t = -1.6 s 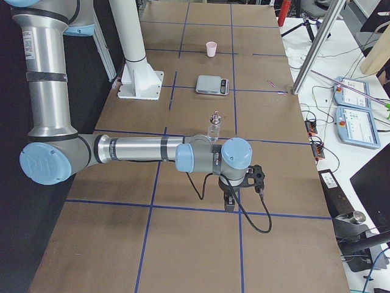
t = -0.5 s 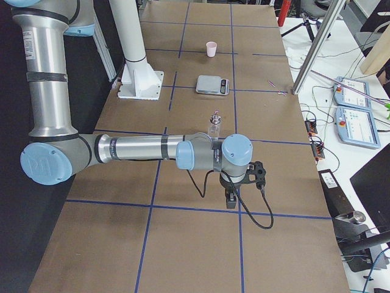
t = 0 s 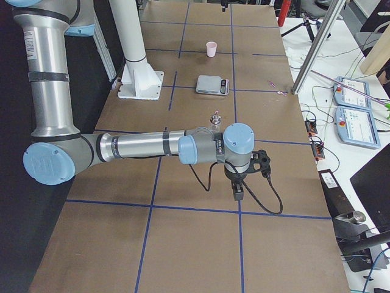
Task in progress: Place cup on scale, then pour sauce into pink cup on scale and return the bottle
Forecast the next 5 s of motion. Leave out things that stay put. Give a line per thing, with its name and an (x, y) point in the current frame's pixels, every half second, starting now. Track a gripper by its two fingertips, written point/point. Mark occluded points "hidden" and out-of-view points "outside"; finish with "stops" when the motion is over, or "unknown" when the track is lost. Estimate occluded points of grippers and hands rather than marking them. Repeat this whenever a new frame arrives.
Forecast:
pink cup: (211, 49) (211, 49) (211, 49) (211, 49) (211, 49) (211, 49) (212, 55) (213, 61) (214, 67) (213, 73) (212, 76)
robot's left gripper: (227, 8)/(225, 11) (217, 29)/(218, 33) (213, 36)/(215, 41) (211, 39)/(213, 44) (211, 41)/(212, 47) (211, 46)/(211, 47) (208, 40)/(208, 40) (213, 46)/(213, 46) (212, 64)/(213, 64) (211, 71)/(211, 71) (209, 73)/(209, 74)
robot's right gripper: (233, 174)/(236, 196) (233, 174)/(236, 196) (232, 174)/(235, 196) (232, 172)/(234, 193) (232, 171)/(234, 192) (232, 170)/(234, 192) (232, 169)/(234, 191) (235, 165)/(235, 187) (236, 165)/(235, 187) stops

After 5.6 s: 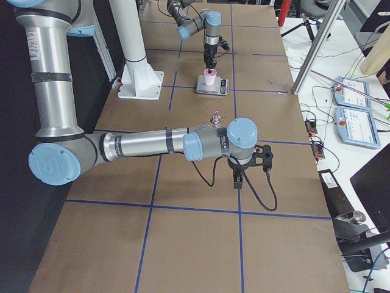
robot's left gripper: (208, 71)/(210, 74) (209, 60)/(214, 65) (216, 44)/(221, 49) (227, 30)/(230, 35) (233, 18)/(234, 24) (235, 12)/(234, 18) outside/(233, 5) stops
robot's right gripper: (237, 162)/(237, 183) (236, 155)/(237, 176) (220, 126)/(220, 145) (203, 93)/(201, 110) (193, 94)/(190, 109) (192, 103)/(189, 116) (196, 117)/(194, 129) (201, 122)/(199, 135) (204, 124)/(203, 136) (209, 128)/(208, 139) (211, 128)/(210, 139)

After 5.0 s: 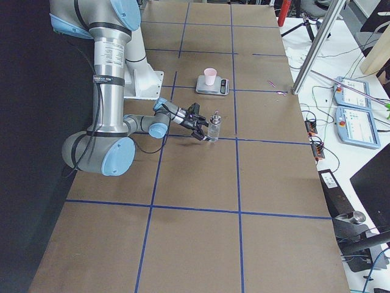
clear glass sauce bottle: (214, 128) (214, 128) (215, 128) (216, 127) (221, 121) (225, 105) (229, 92) (231, 85) (231, 80) (227, 80) (225, 80)
robot's right gripper: (211, 128)/(210, 139) (214, 126)/(213, 137) (218, 126)/(217, 137) (220, 126)/(219, 137) (225, 122)/(225, 130) (231, 102)/(232, 110) (234, 90)/(237, 96) (237, 86)/(241, 88) (235, 86)/(239, 85) (228, 84)/(231, 80) (226, 87)/(228, 81)

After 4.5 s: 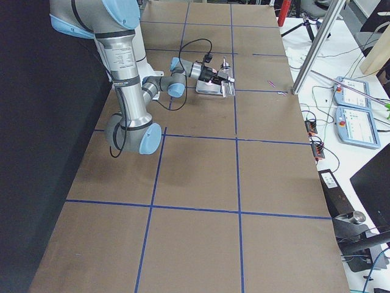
clear glass sauce bottle: (227, 80) (225, 80) (223, 79) (222, 78) (221, 74) (220, 69) (219, 68) (217, 71) (216, 75) (216, 78) (215, 79)
robot's right gripper: (228, 84)/(231, 80) (226, 87)/(228, 81) (227, 85)/(229, 76) (226, 82)/(228, 73) (226, 80)/(228, 69) (226, 76)/(226, 64) (225, 73)/(225, 61) (224, 76)/(224, 64) (223, 81)/(224, 71) (222, 83)/(223, 74) (221, 83)/(222, 77)

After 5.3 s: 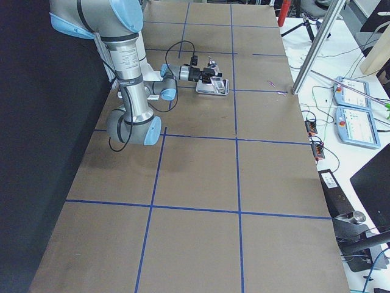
clear glass sauce bottle: (215, 77) (214, 83) (213, 90) (212, 97) (213, 107) (214, 115) (214, 120) (214, 122) (213, 125) stops
robot's right gripper: (221, 81)/(222, 76) (220, 79)/(222, 78) (218, 92)/(220, 96) (216, 101)/(218, 108) (217, 107)/(219, 114) (220, 114)/(221, 122) (219, 121)/(220, 129) (218, 124)/(219, 133) stops

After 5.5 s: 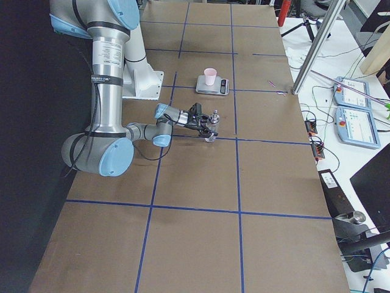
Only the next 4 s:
robot's right gripper: (217, 126)/(218, 135) (217, 125)/(218, 134) (216, 123)/(217, 135) (214, 125)/(215, 137) (212, 123)/(213, 136) (210, 121)/(211, 133) (207, 122)/(208, 134) (200, 126)/(201, 138) (188, 116)/(189, 127)

